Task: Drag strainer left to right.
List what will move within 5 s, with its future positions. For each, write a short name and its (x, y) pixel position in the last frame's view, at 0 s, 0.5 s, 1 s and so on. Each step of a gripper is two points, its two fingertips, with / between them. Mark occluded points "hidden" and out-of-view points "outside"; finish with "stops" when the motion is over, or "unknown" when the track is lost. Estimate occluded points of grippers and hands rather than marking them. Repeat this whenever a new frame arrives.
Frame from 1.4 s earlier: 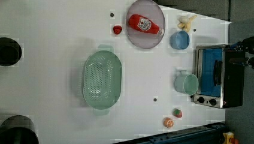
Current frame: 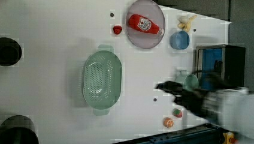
green oval strainer: (102, 80) (102, 80) (102, 80) (105, 81) (108, 81) (122, 79) (138, 77) (150, 77) (159, 77) (167, 78) (169, 79)
black robot gripper: (156, 88)/(173, 101) (124, 78)/(135, 96) (112, 71)/(119, 91) (108, 75)/(113, 94) (111, 73)/(115, 92) (127, 71)/(129, 89) (142, 69)/(143, 86) (153, 68)/(155, 85) (162, 69)/(163, 85) (170, 70)/(171, 85) (172, 71)/(175, 86)

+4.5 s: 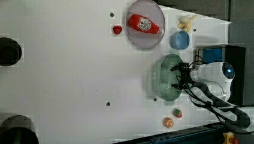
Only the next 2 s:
black robot gripper: (170, 70)/(171, 85) (172, 71)/(175, 86) (194, 72)/(199, 83) (224, 74)/(231, 79) (244, 76)/(252, 76)

